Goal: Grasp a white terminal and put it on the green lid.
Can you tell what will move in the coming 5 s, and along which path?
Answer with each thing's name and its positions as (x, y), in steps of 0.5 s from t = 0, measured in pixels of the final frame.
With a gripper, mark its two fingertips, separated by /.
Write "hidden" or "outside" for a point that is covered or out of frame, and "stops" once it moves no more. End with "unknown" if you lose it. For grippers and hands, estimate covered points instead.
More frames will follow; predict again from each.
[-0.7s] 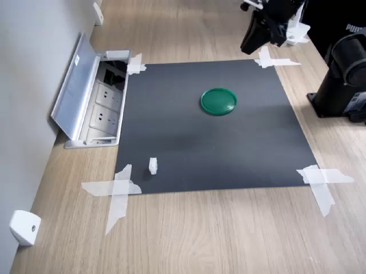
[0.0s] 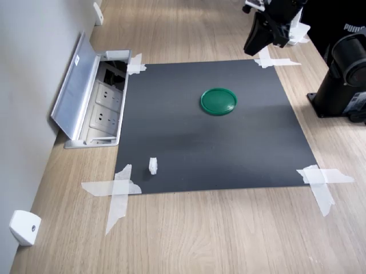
black robot gripper: (246, 52)/(250, 55) (245, 43)/(250, 45) (246, 35)/(252, 37) (243, 38)/(248, 39) (212, 56)/(216, 57) (167, 85)/(171, 87) (156, 132)/(167, 135) (141, 139)/(174, 145) (139, 161)/(171, 159) (142, 165)/(165, 165) (145, 170)/(159, 171)

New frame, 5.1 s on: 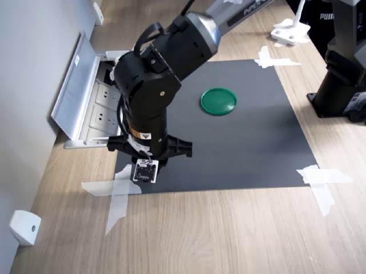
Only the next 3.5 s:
white terminal block: hidden hidden (186, 71) (210, 82) (225, 90) (223, 93) (220, 91) (220, 91)
black robot gripper: (146, 171)/(158, 172) (162, 109)/(172, 111) (181, 76)/(191, 78) (205, 86)/(214, 87) (219, 94)/(228, 95) (207, 77)/(220, 83) (190, 49)/(206, 61) outside

